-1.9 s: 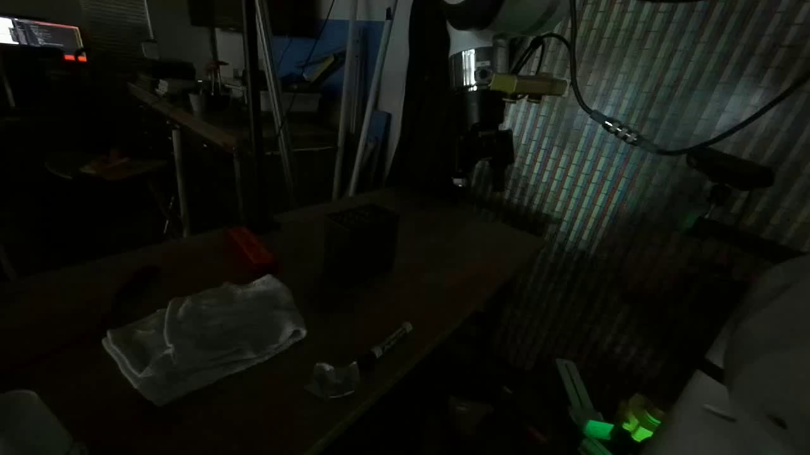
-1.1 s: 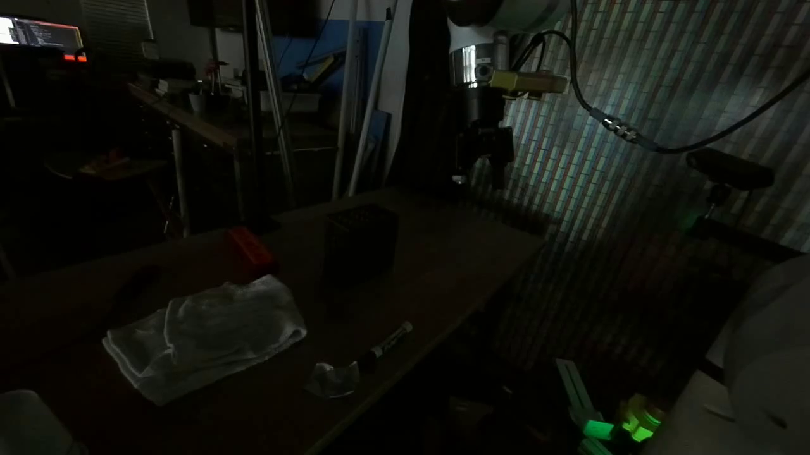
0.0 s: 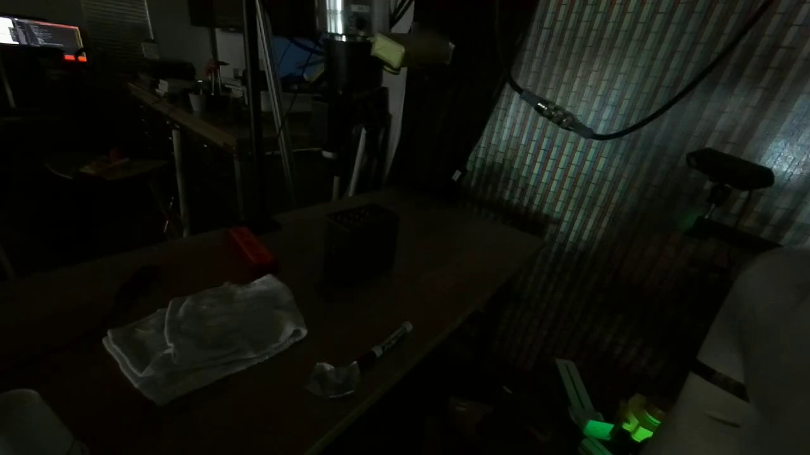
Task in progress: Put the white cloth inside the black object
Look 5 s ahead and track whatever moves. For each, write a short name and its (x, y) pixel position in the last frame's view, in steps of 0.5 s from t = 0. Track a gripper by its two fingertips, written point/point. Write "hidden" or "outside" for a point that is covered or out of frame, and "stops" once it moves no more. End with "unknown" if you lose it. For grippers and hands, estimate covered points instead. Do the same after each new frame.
white cloth: (206, 336) (206, 336) (206, 336) (206, 336) (207, 333) (216, 324) (228, 313) (272, 249) (338, 210) (359, 204) (362, 206)
robot gripper: (332, 169)/(377, 167) (239, 179)/(280, 165) (203, 254)/(246, 227) (199, 333)/(239, 293) (190, 351)/(209, 332) (197, 338)/(207, 329) (209, 320)/(220, 312) (242, 246)/(253, 241) (308, 199)/(319, 196) (333, 197)/(343, 194) (340, 208)/(350, 205)

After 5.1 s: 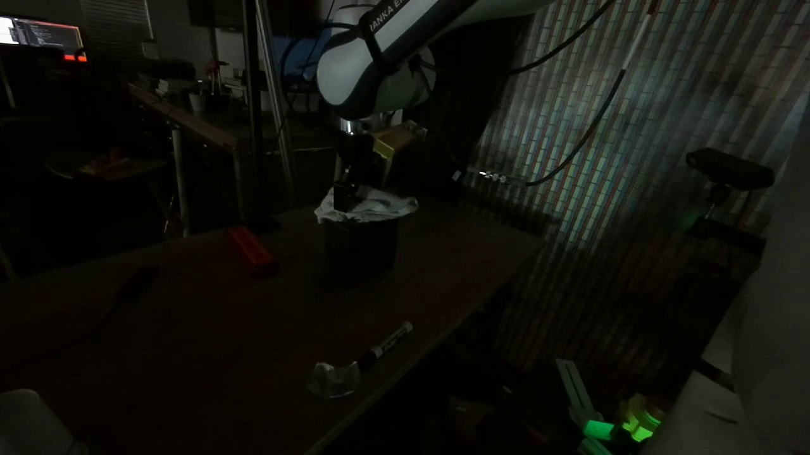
robot gripper: (342, 211)/(352, 207) (347, 227)/(363, 217) (347, 227)/(367, 217) (349, 227)/(369, 217) (357, 219)/(375, 211) (361, 204)/(378, 198) (364, 189)/(380, 184) (364, 184)/(376, 182) (369, 199)/(380, 196) (368, 220)/(378, 218) (366, 243)/(376, 241)

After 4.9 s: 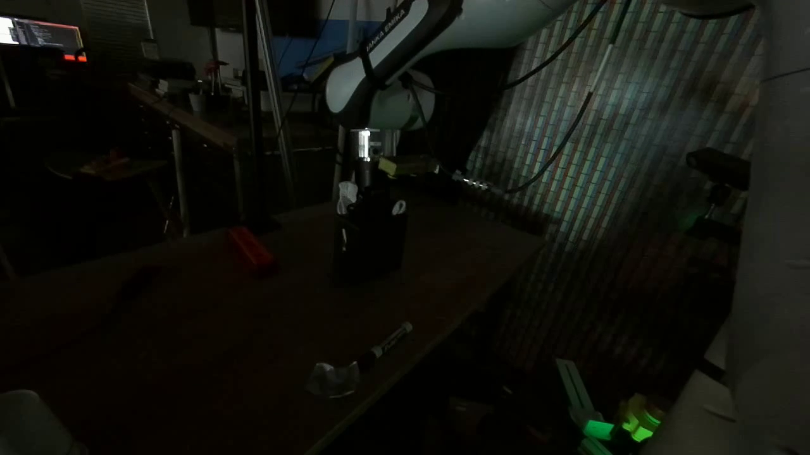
robot gripper: (366, 243)/(376, 240) (365, 245)/(375, 242) (372, 217)/(382, 215) (363, 183)/(381, 184) (359, 176)/(380, 177) (359, 181)/(378, 183) (359, 187)/(376, 188) (367, 200)/(381, 200) (372, 206)/(385, 206) (370, 208)/(382, 207) (367, 217)/(379, 216)

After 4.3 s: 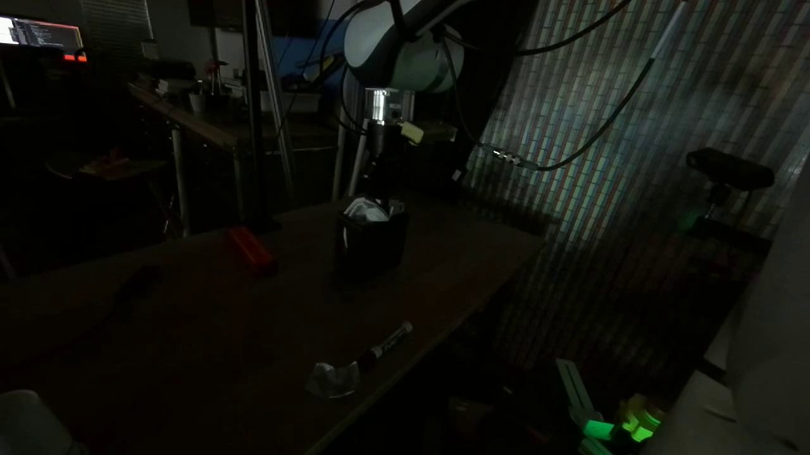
white cloth: (370, 222) (369, 225) (369, 228) (368, 231) (364, 238) stops
robot gripper: (371, 205)/(383, 205) (368, 214)/(380, 213) (365, 223)/(376, 221) (362, 232)/(373, 230) (359, 244)/(371, 241) (356, 247)/(368, 245) (363, 231)/(375, 229) (373, 209)/(384, 208) (380, 196)/(391, 195) (381, 197)/(392, 196) (378, 205)/(389, 204)

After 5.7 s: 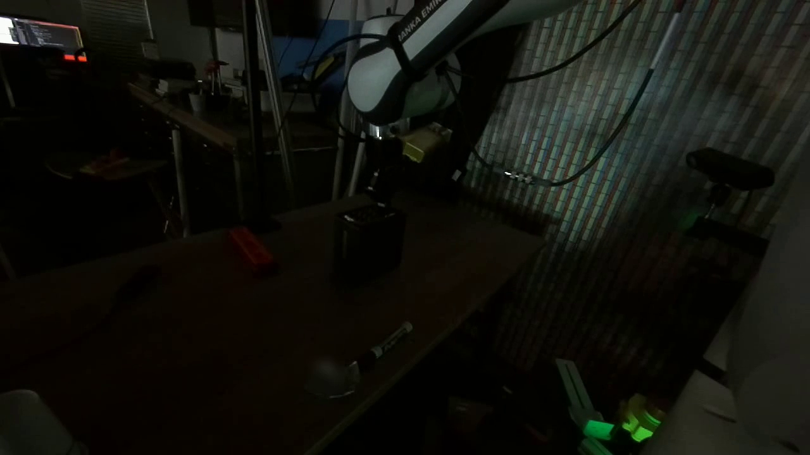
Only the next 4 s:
robot gripper: (378, 216)/(389, 214) (373, 233)/(383, 230) (368, 246)/(378, 244) (362, 252)/(372, 250) (363, 252)/(373, 249) (364, 250)/(375, 248) (371, 229)/(381, 226) (385, 187)/(396, 186) (395, 165)/(406, 164)

